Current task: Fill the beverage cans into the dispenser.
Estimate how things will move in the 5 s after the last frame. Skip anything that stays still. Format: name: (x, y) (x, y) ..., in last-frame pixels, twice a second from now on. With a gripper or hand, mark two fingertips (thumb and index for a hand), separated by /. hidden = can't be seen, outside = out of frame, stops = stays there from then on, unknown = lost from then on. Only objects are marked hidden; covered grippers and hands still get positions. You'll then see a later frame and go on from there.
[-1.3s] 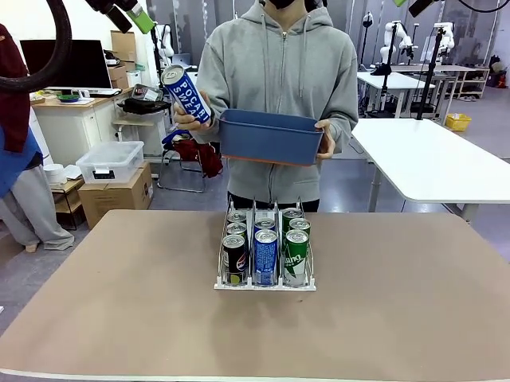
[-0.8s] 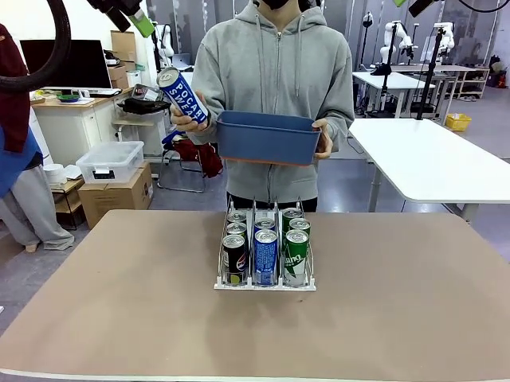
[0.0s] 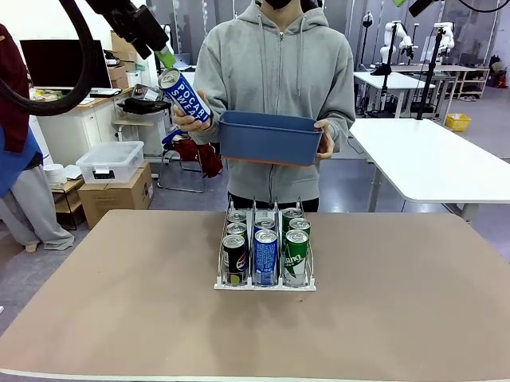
robot's left gripper: (171, 65)/(150, 56) (181, 73)/(161, 64) (182, 73)/(162, 64) (188, 75)/(168, 67) (193, 80)/(172, 71) (193, 83)/(172, 72) (190, 83)/(169, 72) (187, 89)/(166, 77) (188, 88)/(166, 76) (187, 92)/(169, 81) (183, 91)/(171, 83)

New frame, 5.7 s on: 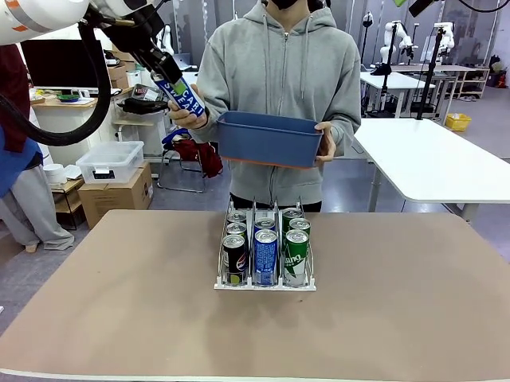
blue Pocari Sweat can: (178, 92) (178, 92) (178, 92) (178, 92) (178, 95) (178, 95) (177, 100) (175, 112) (172, 130) (168, 160) (168, 164)
blue plastic bin: (269, 139) (269, 139) (268, 138) (268, 138) (262, 136) (256, 137) (258, 139) (273, 140) (281, 142) stops
hand on the left: (194, 85)/(177, 109) (194, 85)/(177, 109) (194, 85)/(177, 109) (194, 85)/(177, 109) (196, 79)/(163, 113) (205, 99)/(188, 131) (216, 116)/(214, 146) (230, 117)/(226, 150) (237, 121)/(233, 155) (237, 123)/(234, 157) (239, 124)/(236, 158)
hand on the right: (315, 127)/(316, 158) (315, 127)/(316, 158) (315, 125)/(316, 156) (315, 125)/(316, 156) (308, 124)/(309, 155) (301, 125)/(303, 155) (303, 126)/(305, 156) (318, 125)/(321, 155) (325, 125)/(328, 156) stops
robot's left gripper: (181, 91)/(168, 83) (182, 91)/(168, 83) (182, 91)/(168, 83) (182, 91)/(168, 83) (182, 92)/(168, 83) (182, 93)/(169, 84) (182, 93)/(169, 84) (180, 100)/(167, 93) (178, 124)/(162, 116) (172, 165)/(157, 153) (174, 163)/(160, 151)

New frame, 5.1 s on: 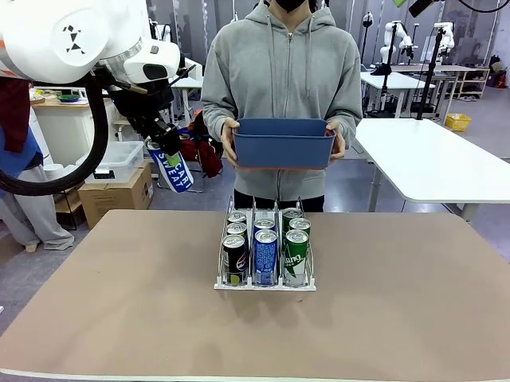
blue Pocari Sweat can: (169, 163) (195, 184) (220, 213) (230, 231) (236, 239) (247, 246) (252, 247) (255, 247) (257, 247) (258, 246) (267, 247)
blue Pocari Sweat can: (265, 257) (265, 257) (265, 257) (265, 257) (265, 257) (265, 257) (265, 257) (266, 256) (269, 255) (272, 253) (269, 247)
robot's left gripper: (175, 163)/(160, 151) (199, 182)/(181, 171) (230, 216)/(211, 203) (237, 228)/(218, 213) (244, 248)/(227, 233) (249, 244)/(243, 238) (258, 250)/(241, 234) (263, 250)/(247, 234) (261, 251)/(246, 236) (266, 247)/(251, 233) (275, 248)/(260, 234)

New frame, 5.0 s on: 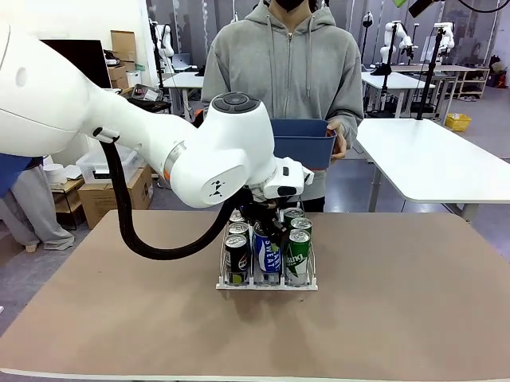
blue Pocari Sweat can: (267, 247) (269, 243) (265, 249) (265, 253) (265, 257) stops
robot's left gripper: (275, 248)/(260, 234) (277, 245)/(262, 232) (273, 250)/(259, 237) (272, 255)/(257, 242) (277, 250)/(254, 230) (276, 233)/(250, 210) (276, 236)/(251, 214) (277, 235)/(251, 213) (277, 235)/(251, 213) (277, 235)/(252, 213) (280, 222)/(256, 203)

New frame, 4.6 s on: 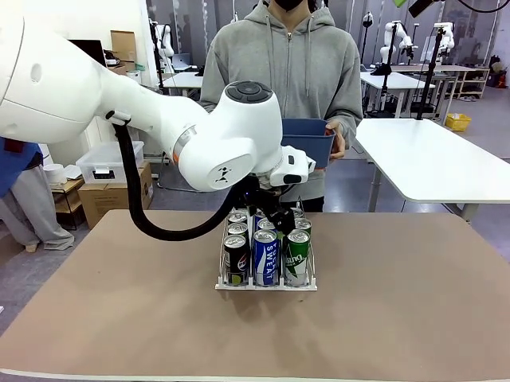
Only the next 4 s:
robot's left gripper: (281, 235)/(255, 214) (269, 214)/(246, 195) (210, 154)/(194, 136) (175, 60)/(159, 51) (144, 16)/(132, 13) (138, 19)/(128, 14) stops

